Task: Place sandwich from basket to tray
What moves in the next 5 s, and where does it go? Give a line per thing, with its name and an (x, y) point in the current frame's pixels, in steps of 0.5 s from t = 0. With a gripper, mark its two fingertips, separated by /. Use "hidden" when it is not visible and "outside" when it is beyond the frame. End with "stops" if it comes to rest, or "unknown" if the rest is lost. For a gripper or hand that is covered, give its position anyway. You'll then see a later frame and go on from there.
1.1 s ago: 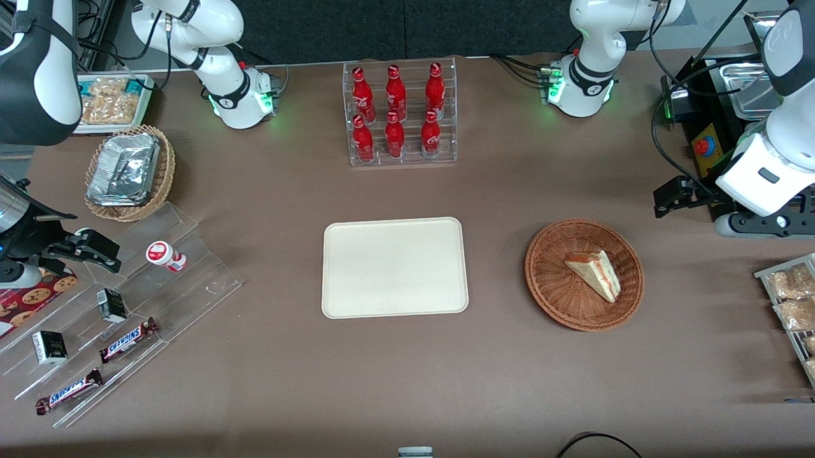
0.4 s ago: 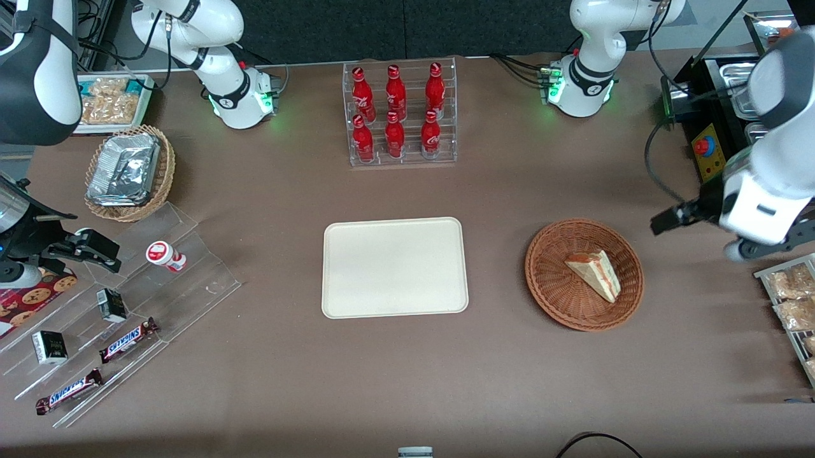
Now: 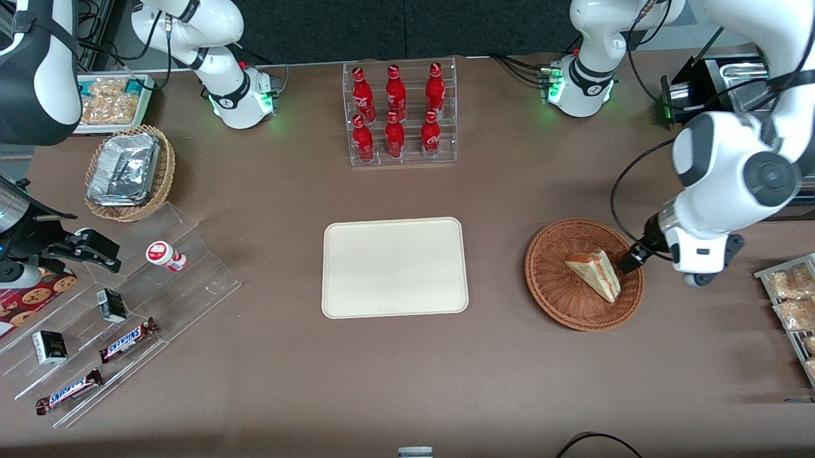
triangular sandwich: (595, 274) (595, 274) (571, 275) (545, 277) (486, 276) (412, 274) (391, 274) hidden (391, 274) stops
gripper: (620, 264)/(646, 237) (596, 274)/(616, 248) (586, 278)/(599, 260) (582, 281)/(588, 275) (477, 263)/(485, 260) (398, 269)/(406, 268) (388, 270)/(398, 270) (373, 275)/(405, 272) (421, 288)/(461, 281) (546, 278)/(586, 273) (631, 224)/(677, 222)

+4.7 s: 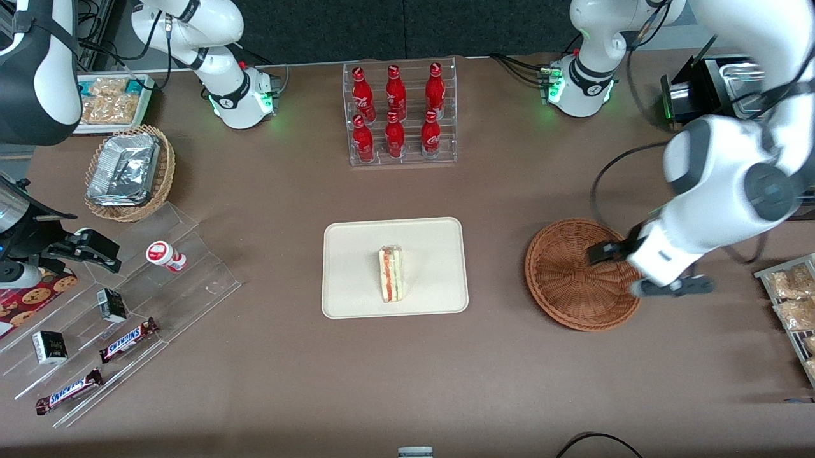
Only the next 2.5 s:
gripper: (588, 263)/(629, 261) (649, 202)/(697, 199) (674, 178)/(728, 177) (662, 175)/(717, 176) (662, 176)/(716, 177) (666, 181)/(721, 179)

